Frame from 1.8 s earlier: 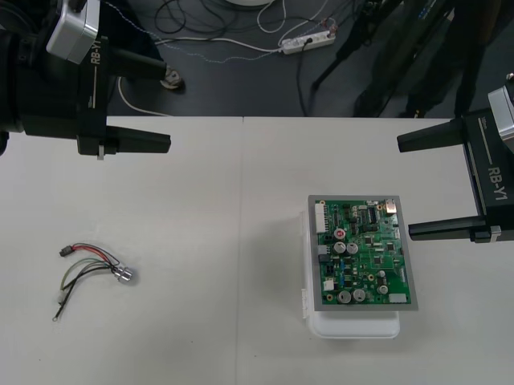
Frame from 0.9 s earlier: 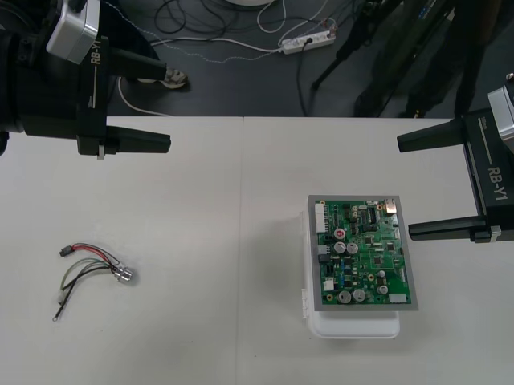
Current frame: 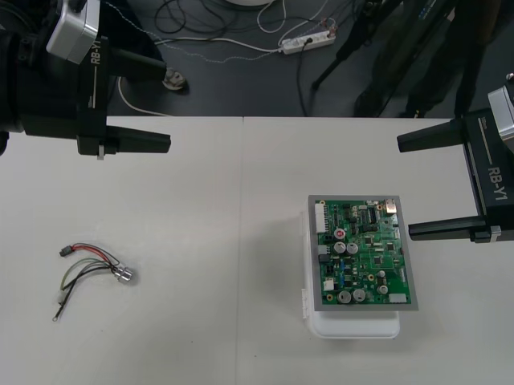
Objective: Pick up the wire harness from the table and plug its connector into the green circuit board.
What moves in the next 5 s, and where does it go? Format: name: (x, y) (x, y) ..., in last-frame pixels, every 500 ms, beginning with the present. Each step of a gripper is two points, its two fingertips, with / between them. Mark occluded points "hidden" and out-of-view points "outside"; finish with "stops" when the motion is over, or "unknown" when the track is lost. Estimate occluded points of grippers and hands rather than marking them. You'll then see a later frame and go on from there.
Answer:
robot's left gripper: (166, 145)/(164, 81) (166, 145)/(164, 81) (166, 145)/(164, 81) (167, 162)/(164, 104) (163, 166)/(162, 102) (145, 219)/(164, 158) (100, 252)/(141, 206) (95, 239)/(143, 229) (110, 235)/(152, 249) (109, 228)/(132, 268) (121, 224)/(132, 267)
robot's right gripper: (408, 223)/(398, 146) (408, 223)/(398, 146) (408, 223)/(398, 146) (403, 228)/(394, 153) (403, 223)/(391, 143) (392, 251)/(379, 171) (397, 248)/(385, 168) (404, 270)/(395, 183) (352, 284)/(345, 203) (339, 277)/(331, 201) (333, 274)/(322, 195)

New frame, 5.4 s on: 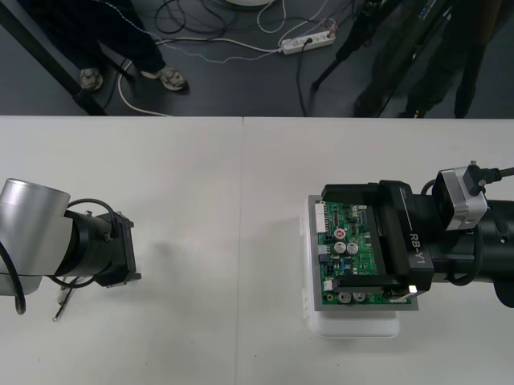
wire harness: (91, 273) (91, 273) (91, 273) (91, 273) (91, 273) (91, 273) (91, 273) (98, 265) (110, 252) (124, 240) (144, 231)
robot's left gripper: (124, 232)/(129, 277) (120, 245)/(113, 290) (118, 246)/(110, 290) (118, 245)/(109, 289) (116, 254)/(108, 297) (117, 261)/(110, 297) (121, 266)/(115, 294) (118, 271)/(115, 286) (126, 253)/(126, 268) (146, 222)/(150, 235) (149, 197)/(159, 207)
robot's right gripper: (332, 272)/(322, 193) (332, 271)/(322, 191) (321, 276)/(315, 192) stops

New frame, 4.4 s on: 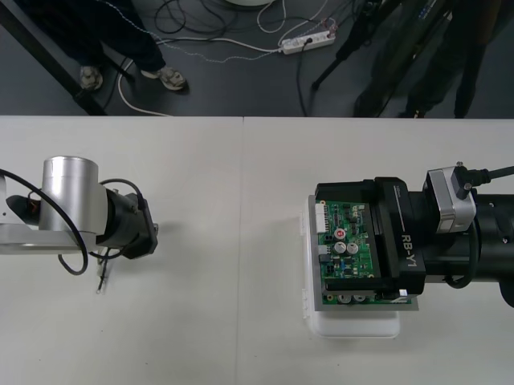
wire harness: (120, 241) (140, 233) (161, 225) (184, 209) (210, 180) (227, 152) (234, 131) (239, 142) (245, 184) (247, 215) (259, 277)
robot's left gripper: (142, 228)/(145, 242) (149, 203)/(158, 213) (160, 183)/(171, 186) (176, 184)/(187, 178) (186, 157)/(194, 144) (199, 135)/(205, 120) (205, 131)/(208, 113) (209, 169)/(211, 150) (218, 214)/(222, 194) (223, 264)/(228, 243) (234, 335)/(242, 314)
robot's right gripper: (322, 275)/(314, 193) (322, 275)/(315, 193) (322, 276)/(315, 193) (322, 275)/(315, 193) (324, 274)/(317, 192) (325, 273)/(318, 191) (325, 273)/(318, 191) (325, 273)/(318, 191) (327, 275)/(318, 193) (338, 274)/(328, 191) (340, 261)/(329, 175)

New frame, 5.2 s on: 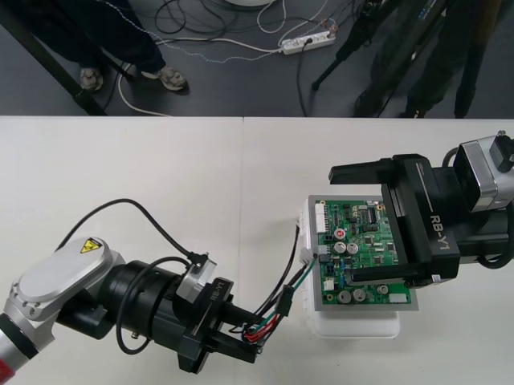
wire harness: (276, 298) (284, 290) (295, 293) (303, 295) stops
robot's left gripper: (248, 357)/(257, 336) (259, 354)/(267, 338) (266, 358)/(274, 342) (275, 369)/(285, 353) stops
robot's right gripper: (346, 265)/(330, 177) (355, 317)/(314, 230) (342, 309)/(303, 220) (335, 300)/(294, 216) (338, 306)/(295, 221) (336, 300)/(299, 230) (317, 264)/(317, 263) (325, 269)/(314, 250) (347, 290)/(304, 207) (357, 279)/(316, 196) (395, 247)/(364, 165)

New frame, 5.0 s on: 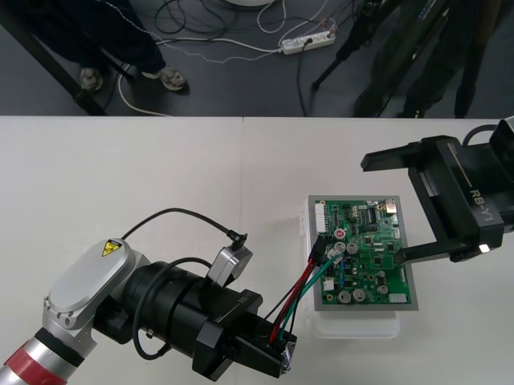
robot's right gripper: (395, 247)/(364, 165) (419, 240)/(393, 161) (396, 255)/(364, 175) (366, 264)/(327, 183) (355, 275)/(311, 195) (347, 285)/(301, 203) (348, 286)/(299, 202) (343, 292)/(295, 214) (326, 259)/(314, 241) (322, 253)/(318, 246) (322, 253)/(318, 246)

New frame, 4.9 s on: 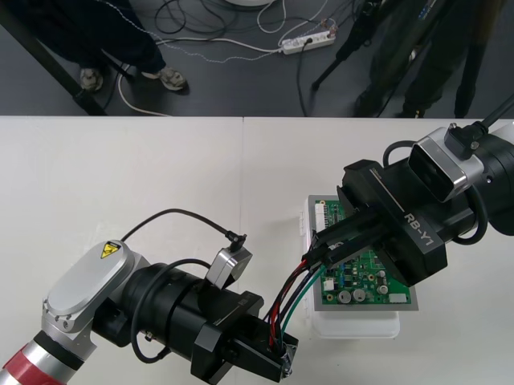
wire harness: (296, 300) (290, 289) (287, 280) (290, 274) (302, 266) (292, 252) (283, 229) (277, 224) (271, 224) (273, 219) (273, 218)
robot's left gripper: (276, 376)/(287, 359) outside/(291, 352) (259, 382)/(290, 334) (239, 335)/(267, 291) (203, 302)/(230, 257) (190, 280)/(216, 226) (190, 244)/(211, 184) (199, 216)/(218, 154) (233, 210)/(247, 148) (253, 223)/(264, 152) (263, 233)/(272, 163)
robot's right gripper: (322, 253)/(318, 246) (322, 252)/(318, 245) (322, 251)/(318, 244) (325, 248)/(321, 240) (350, 234)/(345, 226) (333, 242)/(330, 233) (308, 198)/(307, 190) (304, 202)/(303, 194) (299, 201)/(299, 194) stops

